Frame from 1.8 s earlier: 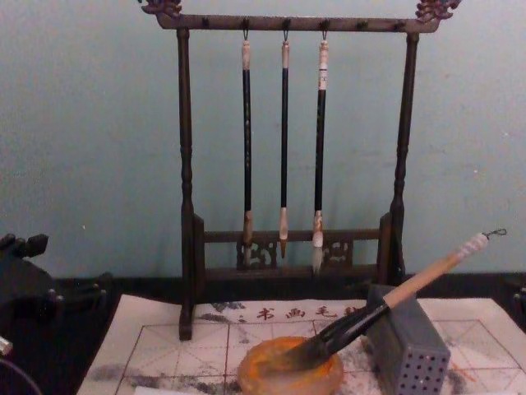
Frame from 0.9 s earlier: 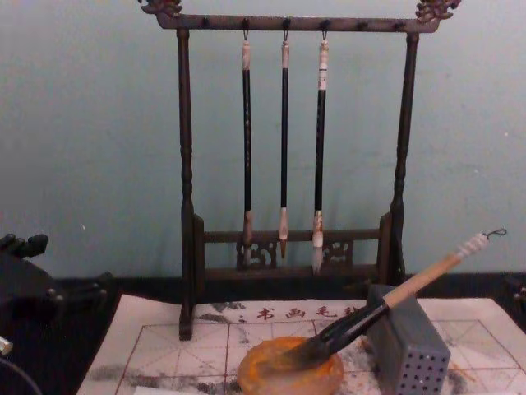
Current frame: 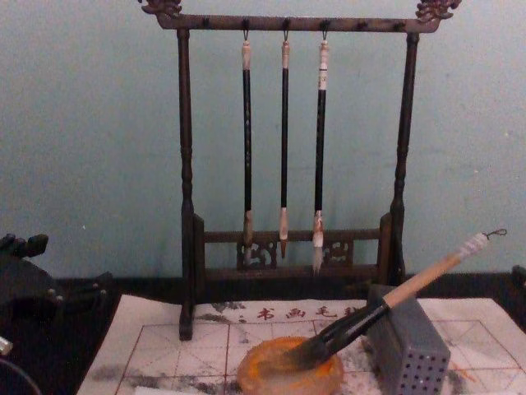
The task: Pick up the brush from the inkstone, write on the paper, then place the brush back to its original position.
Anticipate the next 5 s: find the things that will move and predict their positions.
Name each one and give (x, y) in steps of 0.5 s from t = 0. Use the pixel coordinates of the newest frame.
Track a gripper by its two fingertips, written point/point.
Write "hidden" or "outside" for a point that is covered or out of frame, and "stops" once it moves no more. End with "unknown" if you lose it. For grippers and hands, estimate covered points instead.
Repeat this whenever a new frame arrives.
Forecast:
robot's right gripper: (517, 274)/outside (521, 257)/outside (485, 255)/outside (464, 236)/(499, 262) (451, 235)/(475, 273) (444, 237)/(462, 281) (436, 234)/(453, 278) (437, 232)/(453, 276) (437, 232)/(453, 276) (437, 233)/(453, 275) (440, 242)/(448, 266)

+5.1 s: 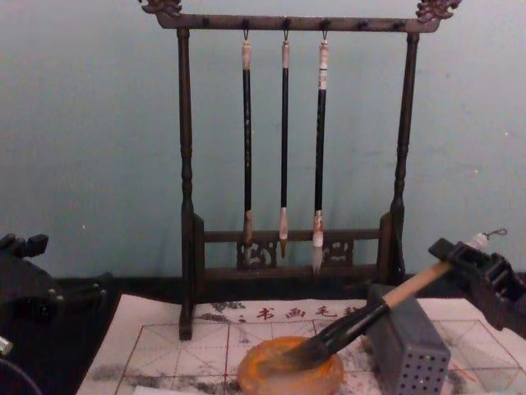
large calligraphy brush with wooden handle: (376, 309) (375, 308) (374, 304) (369, 295) (353, 288) (341, 306) (335, 325) (330, 336) (323, 343) (318, 350) (321, 355)
robot's right gripper: (441, 245)/(448, 264) (445, 252)/(448, 260) (445, 252)/(448, 260) (449, 234)/(451, 243) (426, 214)/(428, 222) (405, 217)/(407, 224) (392, 232)/(395, 237) (376, 243)/(379, 247) (363, 251)/(367, 254) (354, 259)/(357, 262) (357, 263)/(361, 266)

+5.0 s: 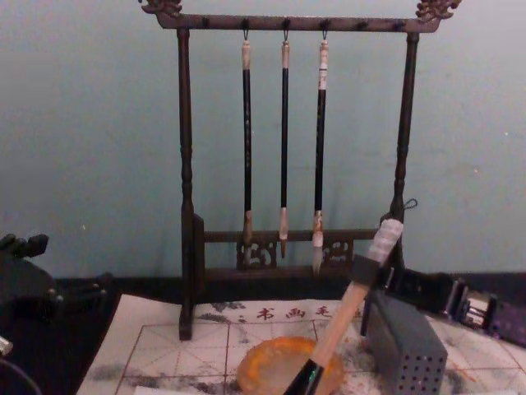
large calligraphy brush with wooden handle: (321, 355) (321, 365) (332, 362) (350, 351) (367, 337) (370, 308) (361, 301) (359, 294) (362, 290) (363, 296) (366, 301)
robot's right gripper: (357, 263)/(361, 266) (356, 273)/(359, 275) (366, 272)/(370, 274) (387, 264)/(390, 266) (405, 251)/(409, 254) (419, 220)/(422, 224) (418, 216)/(422, 220) (420, 216)/(425, 221) (426, 220)/(432, 226) (425, 231)/(430, 237) (427, 239)/(432, 245)

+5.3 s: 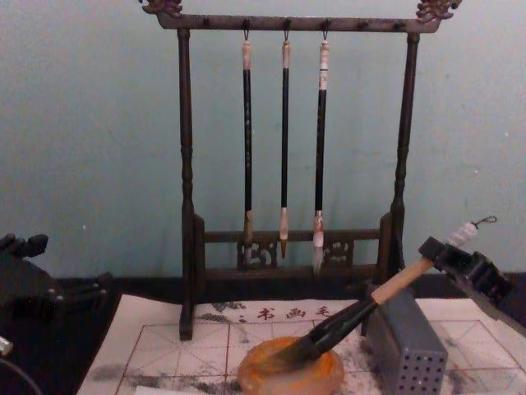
robot's right gripper: (432, 245)/(437, 252) (439, 255)/(444, 261) (440, 257)/(445, 263) (439, 256)/(445, 262) (435, 252)/(446, 265) (428, 243)/(451, 272) (427, 241)/(454, 275) (437, 236)/(466, 270) (461, 283)/(505, 301) (468, 303)/outside (458, 294)/(519, 295)

